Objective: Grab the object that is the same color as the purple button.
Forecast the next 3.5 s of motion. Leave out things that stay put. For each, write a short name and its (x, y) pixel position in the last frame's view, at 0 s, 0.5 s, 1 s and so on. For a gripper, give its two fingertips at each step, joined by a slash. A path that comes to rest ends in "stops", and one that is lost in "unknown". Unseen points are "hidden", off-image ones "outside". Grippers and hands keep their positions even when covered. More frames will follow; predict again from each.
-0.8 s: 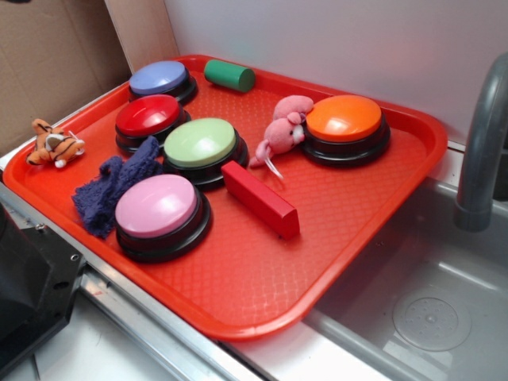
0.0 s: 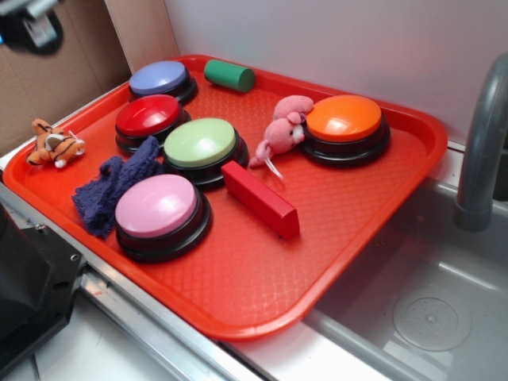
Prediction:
dark blue cloth: (113, 186) (113, 186) (112, 186) (112, 187) (111, 187) (108, 187) (103, 187) (100, 187)
robot's right gripper: (7, 40)/(50, 45) (54, 126)/(105, 133) (65, 156)/(120, 156) (79, 172)/(134, 172) (84, 178)/(137, 176) (92, 185)/(134, 182) (96, 183)/(123, 182) (91, 161)/(106, 163)

